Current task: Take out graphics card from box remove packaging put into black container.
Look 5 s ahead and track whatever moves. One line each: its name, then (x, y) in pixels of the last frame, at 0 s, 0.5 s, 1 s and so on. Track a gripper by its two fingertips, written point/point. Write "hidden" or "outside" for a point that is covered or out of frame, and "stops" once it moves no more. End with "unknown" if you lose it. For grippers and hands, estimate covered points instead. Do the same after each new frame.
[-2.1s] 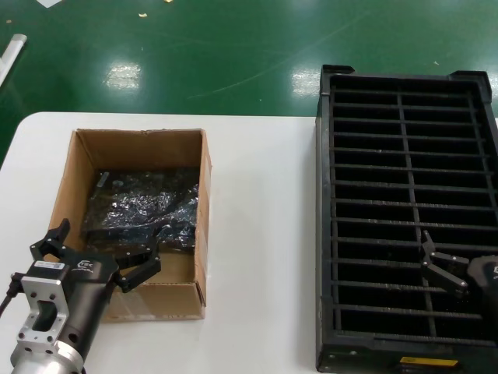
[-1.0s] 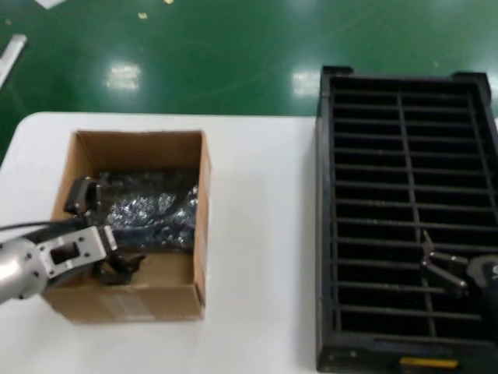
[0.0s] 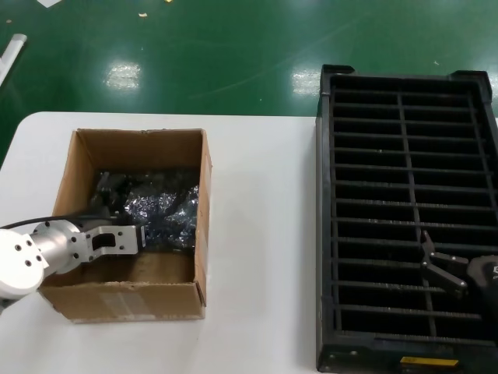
graphics card: (138, 202) (139, 204) (140, 205) (136, 193) (123, 157) (125, 163) (139, 183) (150, 192) (153, 194) stops
translucent anti-static bag: (145, 202) (146, 203) (146, 203) (145, 191) (137, 153) (143, 159) (155, 179) (164, 190) (166, 192) stops
robot's left gripper: (139, 177)/(145, 226) (138, 177)/(142, 206) (139, 189)/(140, 197) (135, 172)/(135, 176) (118, 118)/(119, 122) (122, 123)/(123, 127) (156, 167)/(157, 171) stops
robot's right gripper: (418, 238)/outside (418, 238)/outside (418, 238)/outside (418, 238)/outside (418, 238)/outside (418, 238)/outside (418, 238)/outside (396, 222)/(477, 211) (336, 182)/(407, 160) (298, 205)/(348, 175) (251, 231)/(272, 211)

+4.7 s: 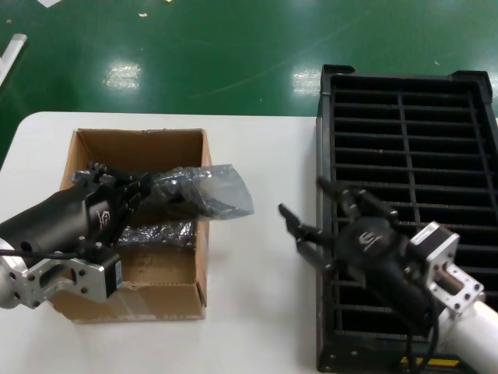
graphics card: (153, 195) (153, 196) (153, 196) (153, 195) (153, 194) (153, 195) (152, 195) (152, 195) (153, 193) (159, 194) (168, 195)
translucent anti-static bag: (167, 192) (167, 194) (166, 194) (164, 194) (162, 195) (160, 198) (160, 197) (162, 193) (164, 187) (165, 183) (167, 181)
robot's right gripper: (278, 218)/(316, 190) (240, 231)/(252, 217) (227, 215)/(231, 210) (213, 202)/(215, 198) (203, 219)/(205, 214) (191, 225)/(195, 212) (182, 217)/(190, 200) (181, 213)/(185, 204) (190, 209)/(194, 200) (188, 203)/(193, 193) (201, 206)/(205, 196)

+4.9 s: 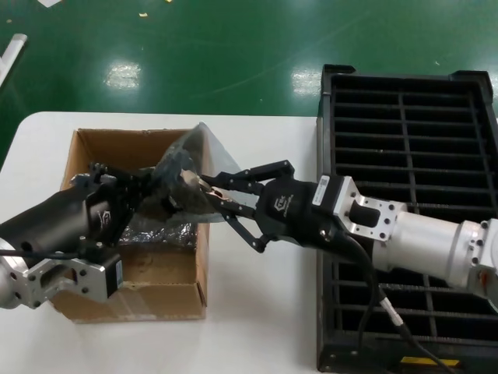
graphics card: (163, 195) (185, 198) (207, 202) (293, 193) (345, 187) (352, 200) (375, 245) (394, 289) (395, 295) (398, 299) (400, 303)
translucent anti-static bag: (167, 180) (167, 186) (168, 192) (172, 185) (174, 181) stops
robot's right gripper: (197, 201)/(201, 191) (211, 208)/(215, 198) (237, 207)/(242, 197) (333, 191)/(339, 181) (366, 193)/(372, 183) (368, 204)/(373, 194) (389, 261)/(391, 249) (409, 290)/(410, 278) (408, 295)/(408, 283) (413, 302)/(412, 290) (418, 306)/(418, 294)

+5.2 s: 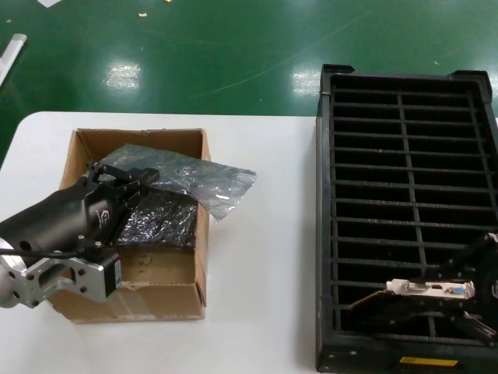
graphics card: (402, 305) (405, 307) (406, 302) (409, 300) (409, 300) (405, 301) (407, 296) (405, 304) (410, 301) (408, 299) (388, 286)
robot's right gripper: (418, 307)/(418, 295) (422, 309)/(422, 298) (425, 303)/(424, 292) (428, 294)/(427, 284) (426, 294)/(425, 283) (421, 295)/(421, 285) (430, 285)/(431, 274) (428, 298)/(430, 288) (445, 287)/(447, 278) (428, 294)/(430, 285) (417, 271)/(419, 262)

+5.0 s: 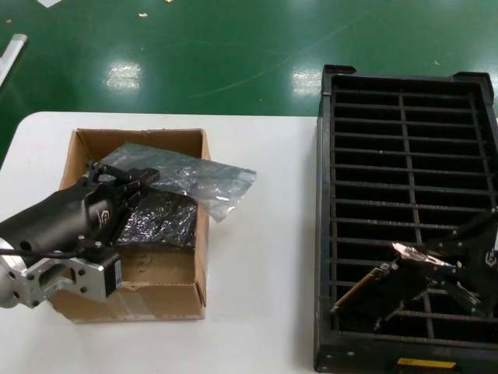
graphics card: (388, 286) (434, 208) (415, 192) (395, 189) (398, 190) (399, 188) (407, 188) (393, 188) (389, 188) (388, 187) (385, 189)
robot's right gripper: (417, 271)/(419, 262) (459, 192)/(463, 183) (438, 182)/(440, 173) (404, 180)/(405, 172) (410, 180)/(411, 171) (412, 176)/(413, 168) (420, 172)/(421, 164) (401, 178)/(402, 169) (399, 175)/(399, 167) (401, 170)/(401, 162) (393, 177)/(393, 169)

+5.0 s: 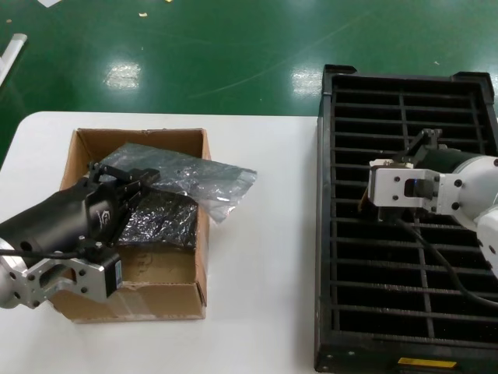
graphics card: (385, 189) (379, 192) (375, 193) (378, 197) (376, 212) (374, 217) (376, 221) (382, 221) stops
translucent anti-static bag: (174, 180) (174, 180) (174, 180) (174, 180) (174, 180) (174, 180) (174, 180) (174, 180) (174, 180) (220, 145) (201, 172)
robot's left gripper: (157, 167)/(157, 172) (157, 167)/(157, 172) (157, 167)/(157, 172) (157, 167)/(157, 172) (157, 167)/(157, 172) (157, 167)/(157, 172) (157, 167)/(157, 172) (157, 167)/(157, 172) (157, 167)/(157, 172) (185, 142)/(187, 147) (181, 180)/(184, 184)
robot's right gripper: (393, 177)/(393, 169) (386, 185)/(386, 177) (380, 191)/(380, 183) (389, 193)/(389, 185) (381, 209)/(381, 190) (383, 207)/(383, 160) (379, 209)/(380, 140) (412, 212)/(396, 137) (486, 150)/(456, 85) outside/(472, 76) outside/(472, 76)

